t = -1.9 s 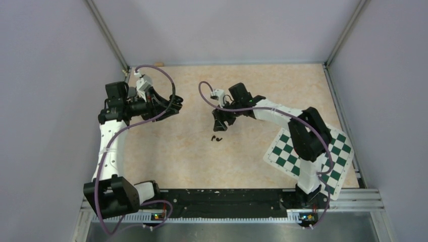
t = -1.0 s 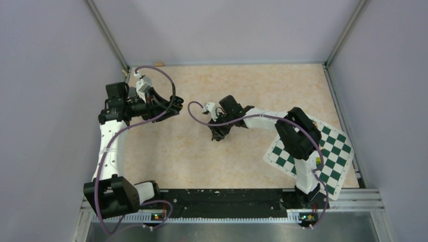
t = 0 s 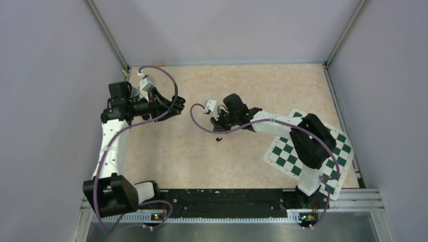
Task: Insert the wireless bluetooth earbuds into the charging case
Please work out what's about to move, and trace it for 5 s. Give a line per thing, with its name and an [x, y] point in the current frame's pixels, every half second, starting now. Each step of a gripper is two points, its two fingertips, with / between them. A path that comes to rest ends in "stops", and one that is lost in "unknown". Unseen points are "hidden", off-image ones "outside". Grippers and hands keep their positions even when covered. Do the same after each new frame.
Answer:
black charging case: [179, 102] [189, 90] [199, 88] [195, 84] stops
black earbud: [215, 129] hidden hidden [235, 125] hidden [233, 126] stops
robot's left gripper: [180, 108]/[181, 111] [191, 92]/[193, 95] [201, 94]/[203, 96] [197, 90]/[199, 93] stops
robot's right gripper: [214, 130]/[215, 128] [229, 90]/[230, 88] [233, 103]/[234, 101] [237, 123]/[238, 122] [232, 131]/[237, 126] [234, 125]/[238, 120] [232, 129]/[235, 125] [233, 128]/[236, 124] [235, 126]/[239, 123] stops

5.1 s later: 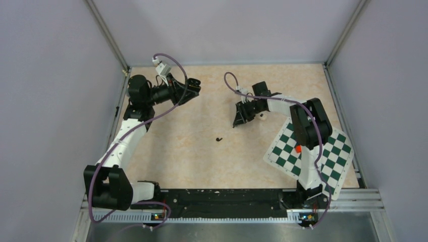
black charging case: [194, 84] [194, 84] [194, 84] [194, 84] [194, 86] [198, 90] [204, 95] [205, 97] [207, 99] stops
black earbud: [234, 126] [234, 126] [234, 126] [235, 126] [239, 108] [227, 92] [217, 93] [214, 99] [213, 101] stops
robot's left gripper: [196, 90]/[198, 92] [196, 90]/[198, 92] [196, 90]/[198, 92] [196, 90]/[198, 92] [196, 91]/[198, 93] [199, 94]/[201, 97] [204, 101]/[206, 104] [206, 102]/[208, 106] [207, 104]/[209, 108] stops
robot's right gripper: [234, 125]/[237, 123] [235, 126]/[238, 124] [235, 125]/[238, 124] [237, 125]/[238, 124] [241, 106]/[243, 105] [231, 82]/[233, 80] [219, 90]/[221, 89] [216, 96]/[218, 95] [215, 98]/[217, 97] stops

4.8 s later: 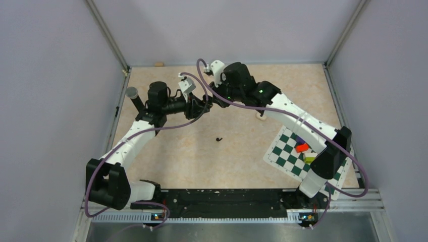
robot's left gripper: [208, 106]/[210, 109] [207, 106]/[210, 110] [207, 106]/[210, 110] [208, 108]/[210, 111] [208, 108]/[210, 112] [207, 105]/[209, 109] [207, 103]/[209, 106] [207, 101]/[208, 104] [206, 98]/[208, 101] [207, 100]/[208, 103] [205, 108]/[206, 112]
robot's right gripper: [213, 100]/[215, 98] [213, 101]/[215, 99] [212, 101]/[214, 99] [212, 101]/[213, 100] [210, 101]/[212, 99] [210, 98]/[212, 96] [210, 96]/[211, 94] [210, 95]/[212, 93] [207, 102]/[211, 98] [214, 104]/[222, 86] [224, 110]/[234, 91]

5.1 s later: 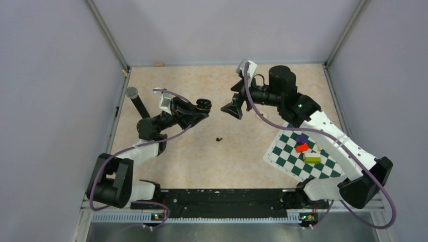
black charging case: [203, 106] [205, 106] [206, 106] [195, 98] [183, 90] [178, 87] stops
robot's left gripper: [207, 109]/[208, 113] [209, 110]/[210, 114] [210, 110]/[210, 114] [204, 105]/[205, 110] [182, 90]/[184, 94] stops
robot's right gripper: [221, 108]/[231, 89] [213, 108]/[224, 90] [214, 104]/[227, 88] [222, 114]/[233, 95] [218, 126]/[226, 116] [220, 131]/[228, 121] [220, 139]/[227, 128] [218, 146]/[223, 134] [214, 147]/[219, 135] [216, 138]/[221, 128] [216, 141]/[222, 131]

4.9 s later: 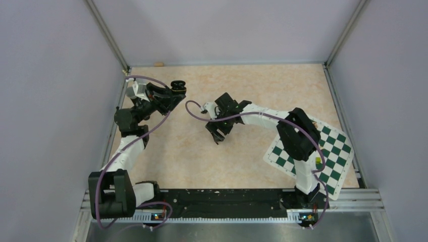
black earbud: [217, 142] [217, 142] [219, 140] [221, 137] [221, 137] [221, 137] [221, 138] [221, 138] [221, 138] [221, 138] [222, 122]
robot's right gripper: [215, 141]/[221, 131] [215, 140]/[221, 130] [216, 138]/[223, 129] [219, 135]/[225, 126] [222, 132]/[228, 124] [222, 132]/[226, 126] [223, 138]/[227, 134] stops

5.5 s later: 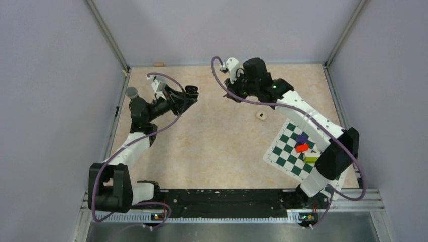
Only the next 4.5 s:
black charging case: [191, 92] [206, 101] [212, 106] [212, 110] [211, 110] [211, 111] [211, 111] [211, 111] [214, 109] [203, 105]
black earbud: [225, 96] [219, 93] [217, 100] hidden hidden hidden hidden hidden hidden hidden
robot's left gripper: [195, 96]/[197, 99] [209, 106]/[210, 109] [214, 111]/[215, 115] [215, 113]/[216, 116] [215, 114]/[216, 117] [216, 114]/[216, 117] [216, 114]/[216, 118] [216, 114]/[216, 118] [216, 114]/[216, 118] [210, 111]/[210, 116]
robot's right gripper: [227, 95]/[229, 94] [222, 89]/[223, 87] [220, 101]/[221, 99] [216, 105]/[217, 102] [215, 105]/[216, 102] [214, 106]/[215, 103] [213, 108]/[214, 106] [211, 113]/[214, 103] [216, 118]/[223, 95] [234, 108]/[245, 86]

